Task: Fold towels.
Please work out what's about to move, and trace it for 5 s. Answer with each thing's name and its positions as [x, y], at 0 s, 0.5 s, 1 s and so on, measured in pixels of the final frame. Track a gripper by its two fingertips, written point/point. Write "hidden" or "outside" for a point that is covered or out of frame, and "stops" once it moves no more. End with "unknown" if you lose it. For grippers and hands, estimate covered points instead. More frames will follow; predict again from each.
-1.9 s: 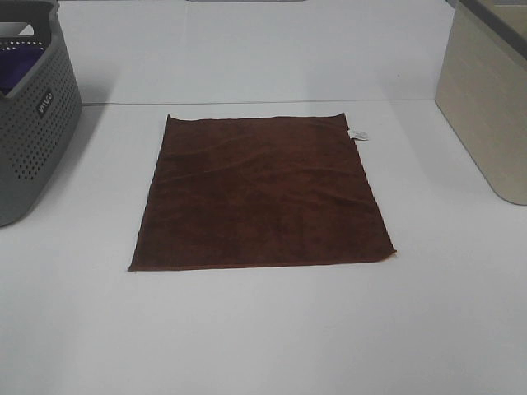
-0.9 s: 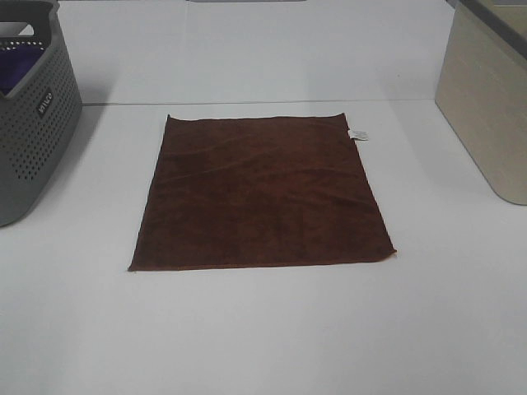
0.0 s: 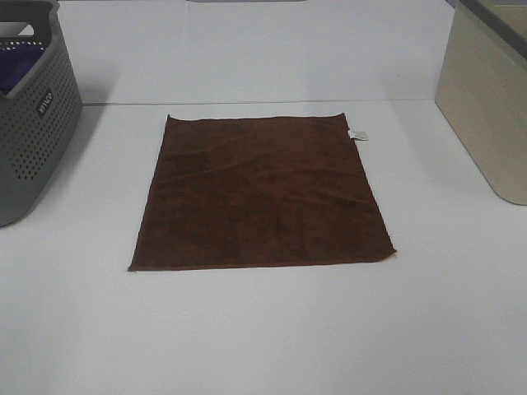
left gripper: outside outside outside outside outside outside [77, 241]/[21, 278] [121, 234]/[74, 266] [140, 224]/[100, 255] [162, 230]/[129, 255] [183, 235]/[158, 256]
right gripper: outside outside outside outside outside outside [420, 237]/[467, 255] [381, 223]/[419, 243] [393, 218]/[426, 241] [362, 225]/[390, 245] [331, 232]/[355, 249]

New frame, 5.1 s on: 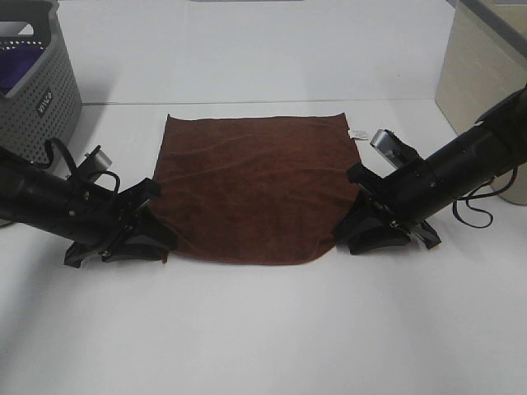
brown towel: [257, 190] [257, 199] [253, 251] [250, 223] [250, 202] [249, 193] [249, 188] [249, 190] [249, 191] [249, 191] [226, 185]
left gripper: [176, 244]/[166, 256] [160, 267]/[154, 275] [131, 330]/[123, 341] [139, 257]/[131, 266] [151, 185]/[144, 192] [158, 162]/[153, 168] [163, 150]/[149, 159] [174, 155]/[136, 171] [169, 158]/[118, 182] [179, 163]/[141, 184] [150, 159]/[142, 166]
right gripper: [333, 235]/[350, 249] [352, 254]/[360, 263] [366, 332]/[375, 343] [356, 253]/[364, 262] [343, 172]/[349, 178] [329, 148]/[334, 154] [322, 146]/[336, 155] [313, 147]/[349, 165] [317, 148]/[365, 167] [324, 156]/[376, 173] [325, 157]/[376, 174]

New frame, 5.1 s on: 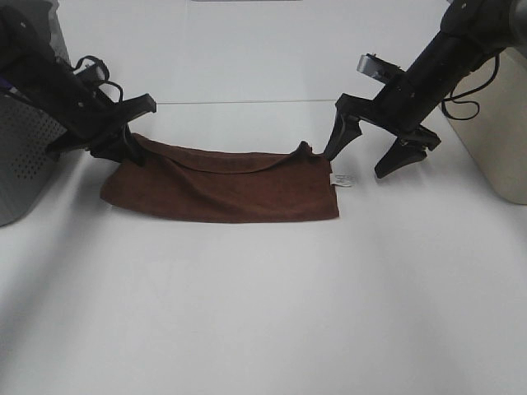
brown towel: [223, 184] [220, 175] [254, 179] [259, 181] [260, 181] [261, 181] [262, 181] [264, 180] stops
left gripper: [146, 158]/[142, 164] [177, 121]/[173, 125] [263, 121]/[252, 131] [293, 117]/[260, 145] [260, 101]/[224, 132] [228, 86]/[188, 119] outside outside outside outside outside
right gripper: [325, 157]/[376, 174] [325, 157]/[376, 174] [325, 157]/[376, 174] [319, 155]/[369, 173] [290, 143]/[332, 167] [261, 131]/[295, 162] [274, 106]/[311, 137] [322, 70]/[373, 96] [371, 33]/[435, 54] outside outside

